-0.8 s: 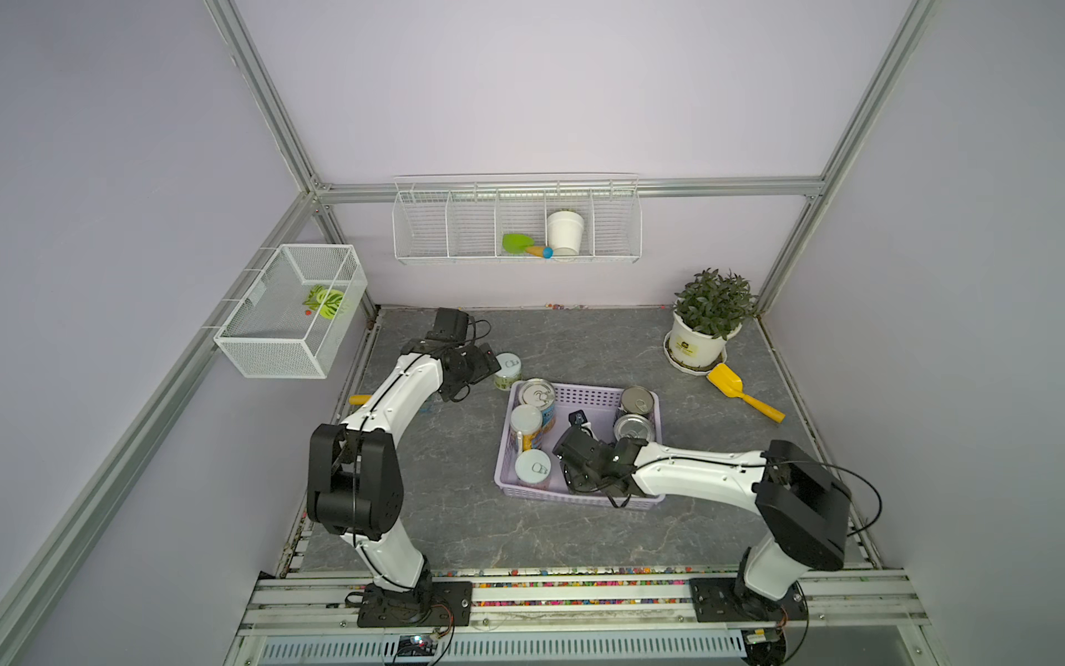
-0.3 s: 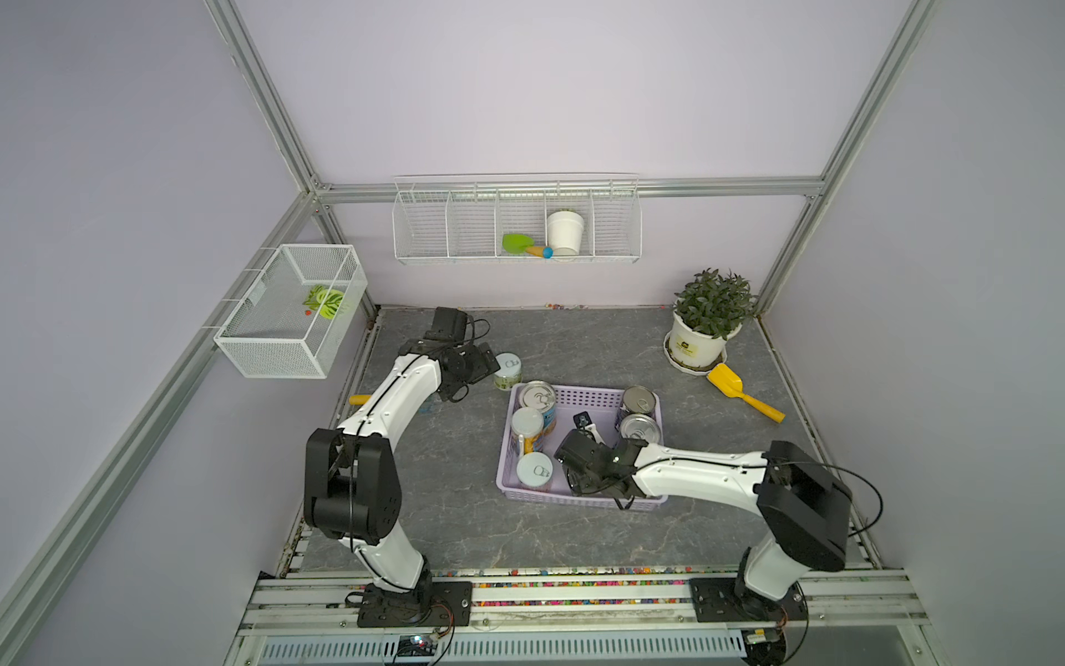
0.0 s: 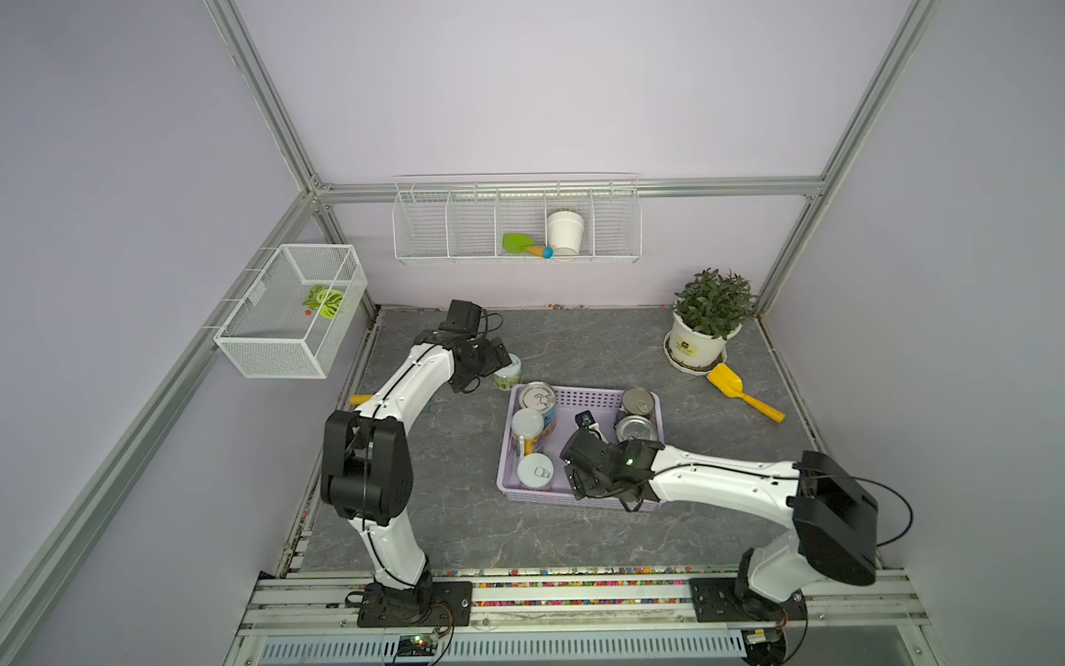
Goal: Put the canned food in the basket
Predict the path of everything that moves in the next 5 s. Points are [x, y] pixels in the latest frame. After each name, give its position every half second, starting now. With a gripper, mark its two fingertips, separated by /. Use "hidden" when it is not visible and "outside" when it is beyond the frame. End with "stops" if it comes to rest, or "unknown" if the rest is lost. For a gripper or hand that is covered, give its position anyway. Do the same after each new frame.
green can with white lid: [508, 371] [508, 371] [508, 371] [508, 371] [503, 375] [509, 359] [528, 356] [559, 372] [590, 401] [591, 417] [587, 424]
robot's left gripper: [472, 381]/[506, 361] [495, 376]/[528, 360] [492, 376]/[525, 362] [496, 375]/[523, 365] [491, 378]/[519, 369] [485, 354]/[515, 344] [514, 348]/[548, 342] [541, 362]/[577, 361] [575, 394]/[611, 398] [576, 412]/[609, 414] [570, 427]/[602, 427]
robot's right gripper: [575, 471]/[614, 456] [571, 469]/[609, 450] [569, 473]/[607, 453] [569, 474]/[606, 454] [571, 471]/[608, 452] [578, 466]/[617, 449] [590, 457]/[631, 445] [611, 452]/[651, 442] [632, 446]/[673, 441] stops

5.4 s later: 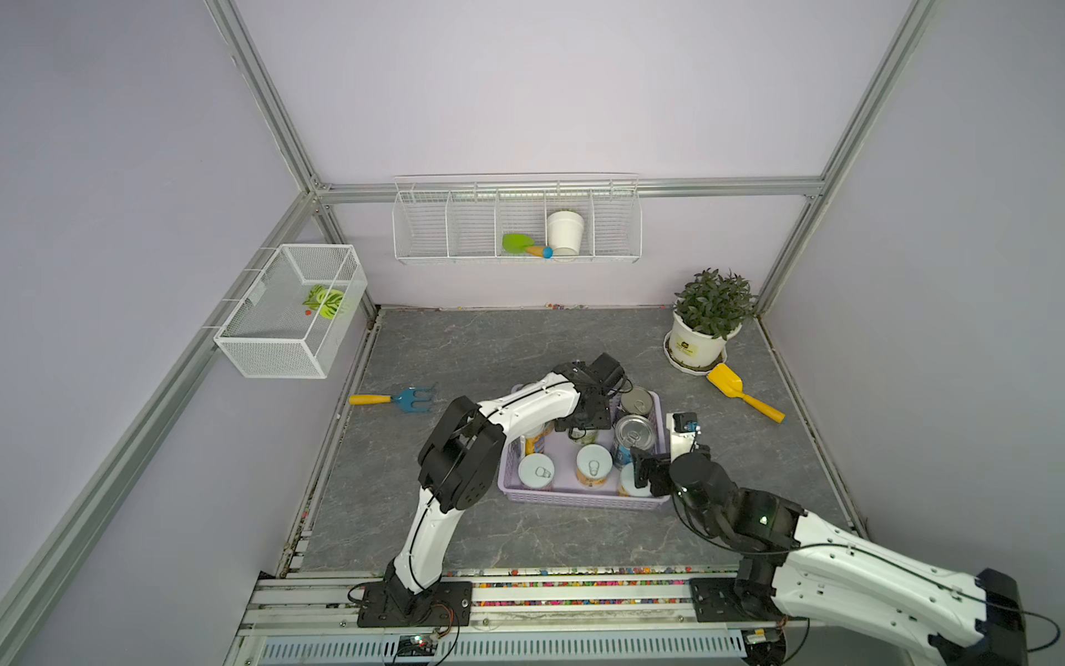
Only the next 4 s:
robot's left gripper: [568, 424]/[600, 422] [567, 421]/[601, 419] [567, 402]/[608, 400] [522, 364]/[569, 358] [387, 418]/[430, 391] [364, 435]/[402, 404] [376, 408]/[414, 386] [391, 412]/[432, 400] [399, 399]/[440, 390]
robot's right gripper: [632, 448]/[674, 444] [633, 447]/[675, 444] [639, 443]/[682, 441] [658, 437]/[703, 438] [709, 433]/[758, 446] [713, 420]/[761, 431] [683, 403]/[726, 407] [684, 411]/[726, 409] [690, 390]/[731, 392]

